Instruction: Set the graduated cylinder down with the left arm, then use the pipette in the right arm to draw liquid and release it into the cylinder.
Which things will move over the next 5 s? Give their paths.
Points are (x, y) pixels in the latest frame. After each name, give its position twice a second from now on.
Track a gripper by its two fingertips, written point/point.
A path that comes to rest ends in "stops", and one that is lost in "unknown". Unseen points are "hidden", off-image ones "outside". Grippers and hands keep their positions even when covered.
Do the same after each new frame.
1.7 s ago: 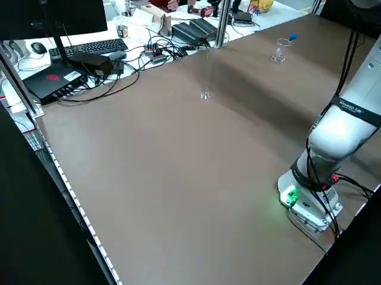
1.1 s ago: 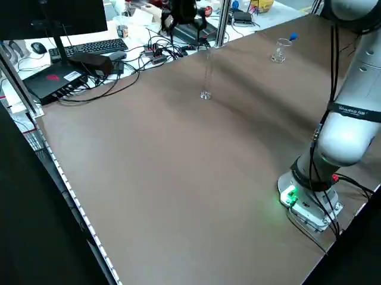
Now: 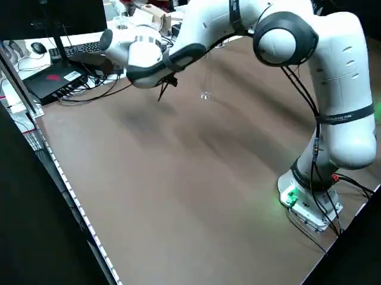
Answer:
robot's left gripper: (176, 83)/(161, 78) (187, 96)/(173, 91) (196, 94)/(183, 88) (205, 93)/(193, 85) (212, 88)/(200, 81) (212, 88)/(203, 81) (212, 91)/(205, 86) (210, 90)/(205, 87) (209, 89)/(205, 86) (209, 88)/(205, 85) (221, 79)/(217, 75)
robot's right gripper: (312, 16)/(300, 16) (302, 28)/(291, 27) (300, 31)/(290, 30) (298, 34)/(289, 34) (298, 35)/(290, 35) (297, 36)/(290, 35) stops

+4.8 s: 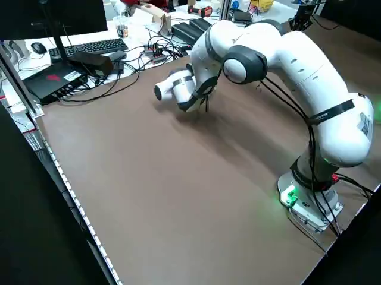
robot's left gripper: (215, 82)/(211, 79) (233, 74)/(229, 71) (247, 69)/(243, 66) (254, 65)/(250, 63) (261, 65)/(256, 63) (263, 66)/(258, 64) (262, 67)/(258, 65) (262, 70)/(257, 68) (262, 70)/(257, 68) (262, 70)/(256, 68) (264, 72)/(251, 67)
robot's right gripper: (294, 36)/(292, 36) (294, 36)/(292, 36) (294, 36)/(292, 36) (295, 36)/(293, 36) (295, 36)/(293, 36) (295, 36)/(293, 36) (296, 36)/(292, 36) (296, 36)/(293, 36) (298, 35)/(294, 36) (299, 33)/(295, 34) (300, 31)/(296, 31)

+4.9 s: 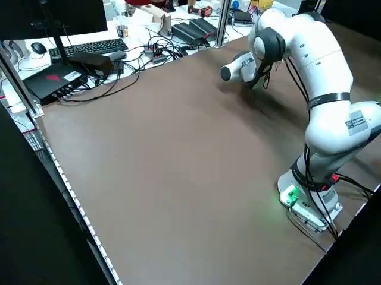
robot's left gripper: (264, 72)/(252, 67) (257, 74)/(244, 69) (241, 68)/(229, 64) (236, 61)/(222, 59) (232, 56)/(217, 58) (235, 42)/(218, 47) (241, 26)/(222, 35) (245, 18)/(227, 26) (248, 14)/(232, 21) (244, 16)/(230, 21) (248, 15)/(234, 19)
robot's right gripper: (300, 31)/(296, 32) (300, 30)/(297, 31) (300, 24)/(298, 24) (300, 22)/(297, 22) (300, 16)/(298, 15) (306, 9)/(303, 8) (308, 4)/(305, 3) outside outside outside outside

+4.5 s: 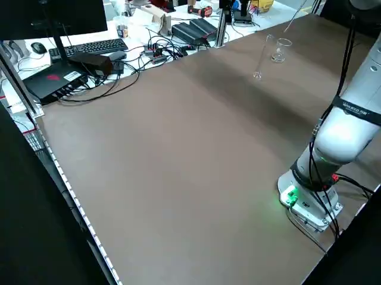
pipette with blue bulb: (298, 11) (298, 11) (297, 10) (295, 9) (292, 7) (290, 6) (289, 8) (289, 11) (288, 12) stops
robot's left gripper: (245, 15)/(230, 21) (248, 15)/(235, 19) (247, 11)/(233, 15) (252, 10)/(238, 13) stops

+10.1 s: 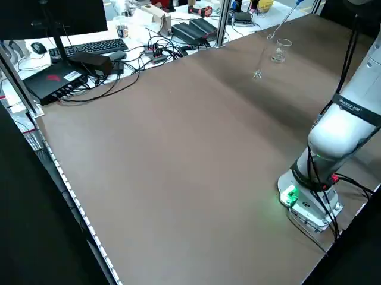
pipette with blue bulb: (287, 17) (287, 16) (287, 16) (287, 14) (288, 12) (290, 12) (294, 13) (298, 14) (296, 20) (293, 28) (290, 35)
robot's right gripper: outside outside outside outside outside outside outside outside (308, 6)/(308, 6) (302, 15)/(301, 14) (296, 24)/(295, 24)

